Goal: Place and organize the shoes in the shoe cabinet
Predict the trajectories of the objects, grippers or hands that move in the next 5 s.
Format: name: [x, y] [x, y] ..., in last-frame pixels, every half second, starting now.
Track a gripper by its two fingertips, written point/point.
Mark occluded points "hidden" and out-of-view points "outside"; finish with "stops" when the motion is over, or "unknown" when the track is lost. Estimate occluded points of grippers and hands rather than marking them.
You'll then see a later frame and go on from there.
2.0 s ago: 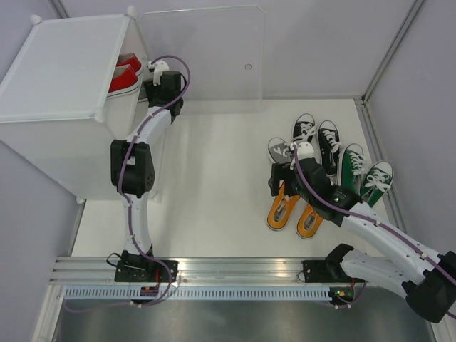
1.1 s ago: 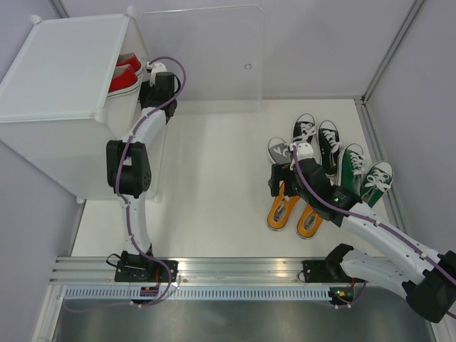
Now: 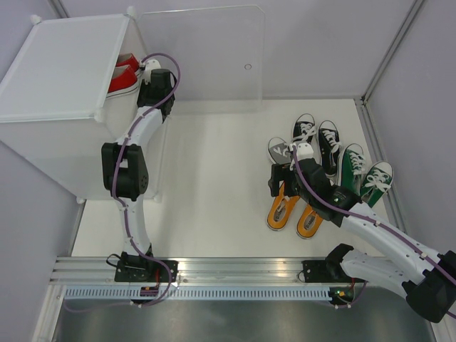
gray sneaker: [286, 160] [286, 160] [286, 160] [286, 160] [277, 158] [256, 154] [242, 158] [228, 161] [219, 163] [220, 163] [215, 163]
robot's left gripper: [140, 100]/[160, 94] [154, 109]/[176, 104] [198, 138]/[221, 141] [176, 164]/[200, 170] [169, 171]/[194, 176] [168, 171]/[193, 176] [172, 173]/[196, 179] [206, 172]/[228, 181] [232, 166]/[249, 178] [238, 176]/[246, 184] [242, 182]/[242, 182]
robot's right gripper: [270, 182]/[293, 178] [274, 181]/[297, 177] [296, 169]/[318, 171] [300, 159]/[314, 162] [295, 165]/[298, 165] [262, 152]/[262, 152] [229, 165]/[234, 161] [253, 143]/[277, 137] [284, 171]/[309, 171] stops

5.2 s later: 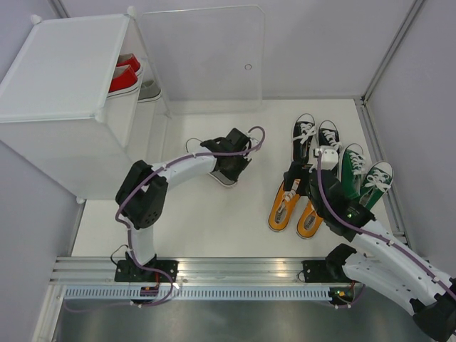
gray sneaker: [212, 162] [184, 124] [163, 108] [150, 108] [144, 108] [141, 109] [137, 110] [133, 111] hidden hidden hidden
robot's left gripper: [236, 177]/[236, 177] [213, 120]/[213, 120] [188, 114]/[188, 114] [174, 106]/[174, 106] [158, 101]/[177, 103] [164, 104]/[190, 102] [159, 122]/[181, 113] [151, 117]/[171, 107] [143, 116]/[161, 106] stops
robot's right gripper: [285, 173]/[310, 174] [285, 174]/[310, 175] [284, 176]/[309, 177] [283, 178]/[307, 178] [280, 179]/[304, 179] [280, 179]/[304, 179] [279, 181]/[302, 180] [276, 182]/[299, 180] stops

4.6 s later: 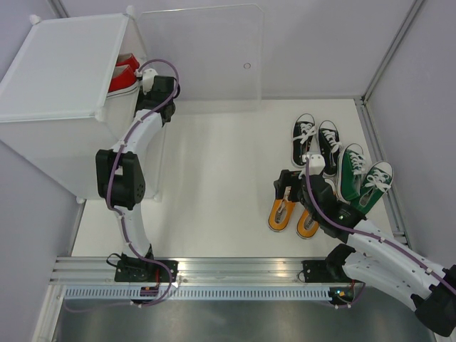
robot's left gripper: [140, 114]/[159, 106] [139, 116]/[158, 108] [135, 116]/[156, 107] [136, 118]/[157, 109] [139, 119]/[160, 111] [145, 117]/[167, 113] [145, 117]/[168, 121] [152, 111]/[175, 117] [150, 109]/[162, 110] stops

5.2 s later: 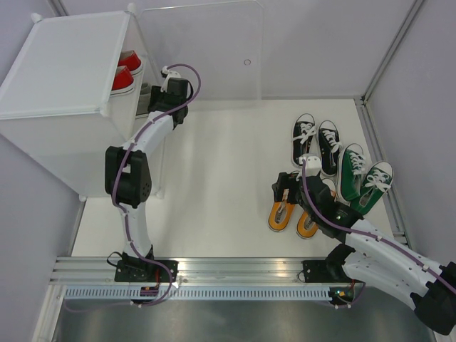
robot's left gripper: [147, 109]/[158, 110] [141, 109]/[155, 110] [141, 112]/[154, 112] [137, 113]/[154, 112] [143, 117]/[160, 117] [162, 100]/[167, 100] [155, 106]/[159, 106] [146, 105]/[157, 105] [156, 105]/[171, 104] [163, 95]/[176, 94] [160, 97]/[173, 96]

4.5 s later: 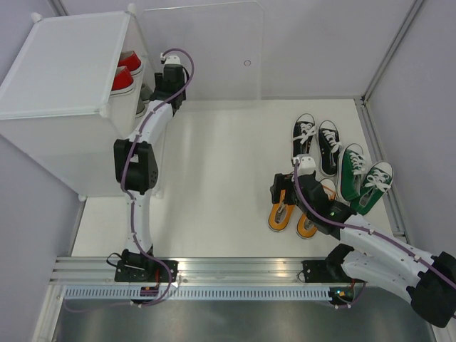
robot's left gripper: [162, 93]/[176, 92] [160, 97]/[173, 97] [157, 86]/[171, 85] [153, 88]/[166, 87] [156, 92]/[169, 91] [153, 94]/[166, 93] [146, 93]/[159, 92] [151, 105]/[166, 105] [144, 115]/[158, 114] [142, 112]/[156, 111] [149, 114]/[166, 114]

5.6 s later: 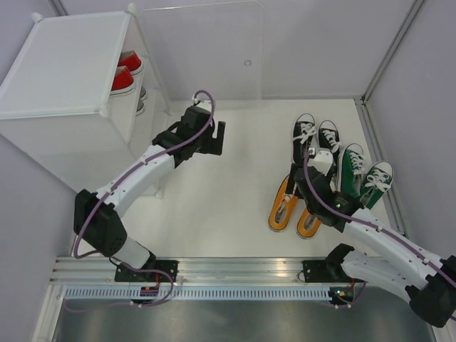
orange sneaker: [316, 208] [316, 208] [316, 208] [317, 200] [282, 176] [229, 167] [224, 172] stops
robot's left gripper: [196, 141]/[219, 145] [178, 169]/[202, 173] [175, 174]/[199, 179] [171, 174]/[195, 178] [167, 173]/[192, 177] [167, 173]/[191, 177] [177, 174]/[200, 180] [227, 172]/[246, 183] [242, 181]/[254, 190] [240, 184]/[251, 191] [241, 188]/[249, 193]
robot's right gripper: [291, 180]/[313, 183] [313, 198]/[328, 205] [314, 206]/[326, 213] [321, 207]/[321, 207] [291, 164]/[291, 164] [233, 163]/[233, 163] [226, 160]/[244, 150] [285, 170]/[310, 172] [296, 174]/[321, 179] stops

